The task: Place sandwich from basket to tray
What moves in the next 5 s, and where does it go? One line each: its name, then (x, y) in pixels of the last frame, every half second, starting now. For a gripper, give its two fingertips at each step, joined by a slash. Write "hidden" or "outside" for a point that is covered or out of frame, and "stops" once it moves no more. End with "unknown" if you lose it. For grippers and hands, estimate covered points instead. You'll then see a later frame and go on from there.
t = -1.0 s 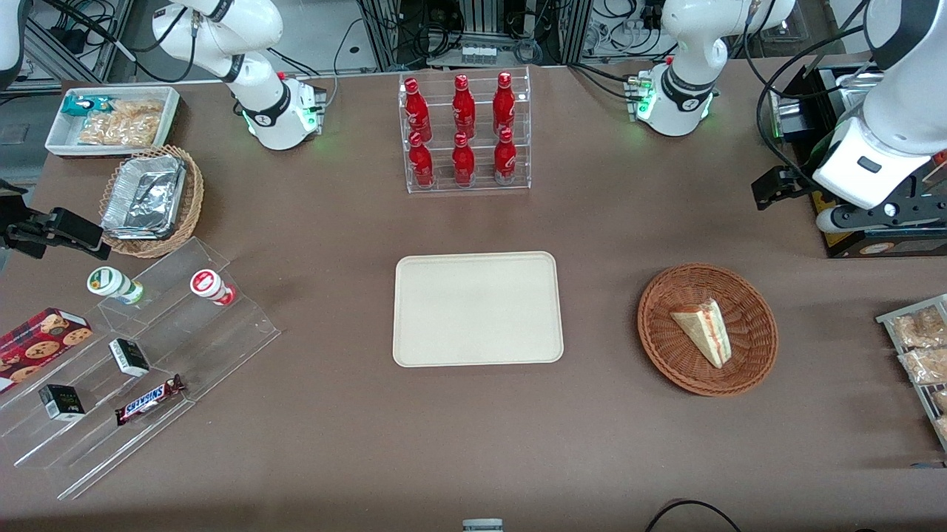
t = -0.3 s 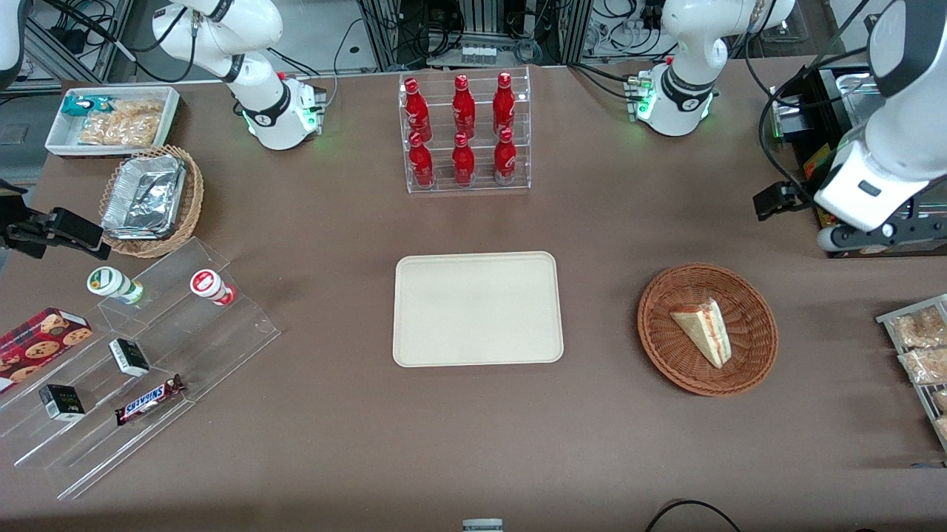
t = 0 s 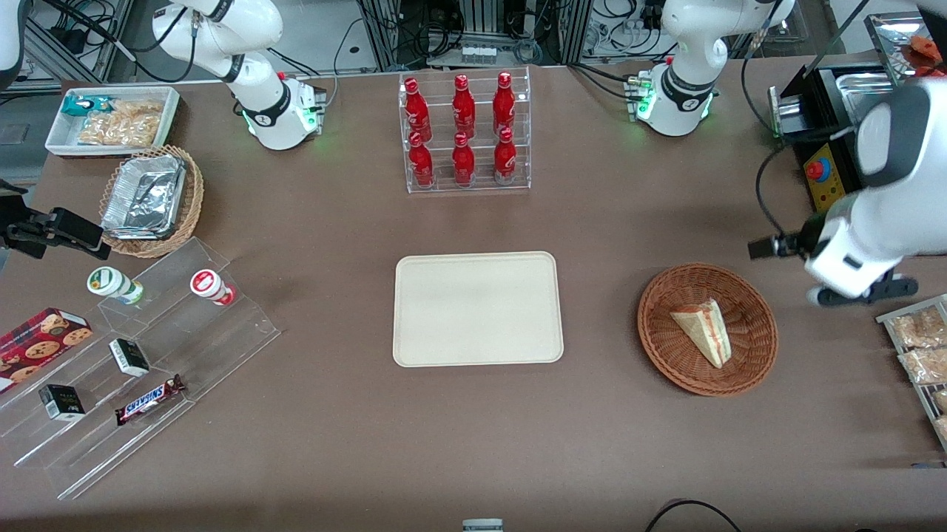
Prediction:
triangular sandwich: (704, 330) (704, 330) (704, 330) (704, 330) (708, 333) (643, 320) (540, 307) (495, 311) (482, 309) stops
gripper: (754, 251)/(807, 244) (721, 323)/(761, 306) (703, 335)/(737, 314) (695, 335)/(727, 313) (697, 332)/(711, 322) (650, 316)/(659, 312) (530, 277)/(536, 277) (488, 294)/(494, 293) (473, 304)/(501, 300) (524, 320)/(568, 307) (669, 306)/(718, 292)

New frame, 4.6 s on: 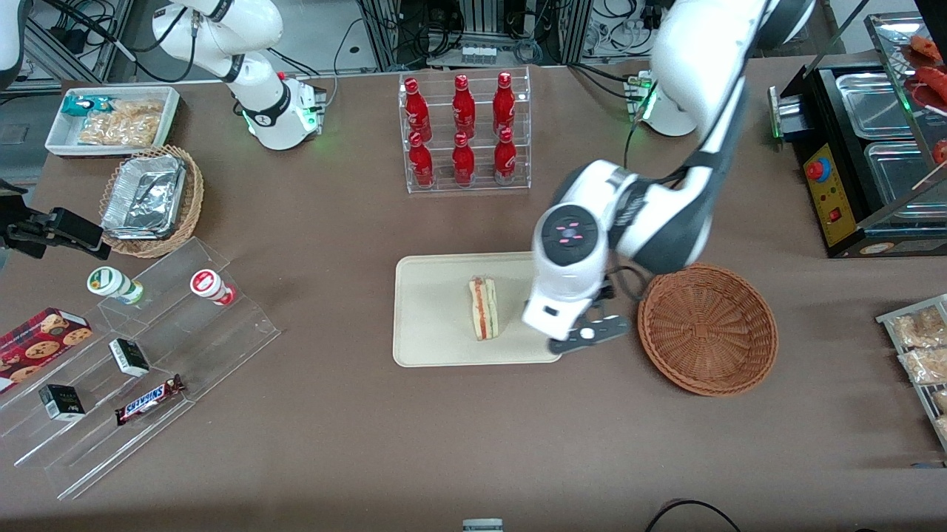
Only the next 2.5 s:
gripper: (551, 320)/(596, 305) (693, 295)/(744, 281) (775, 241)/(830, 227) (796, 189)/(856, 177) (776, 169)/(835, 161) (775, 179)/(836, 171)

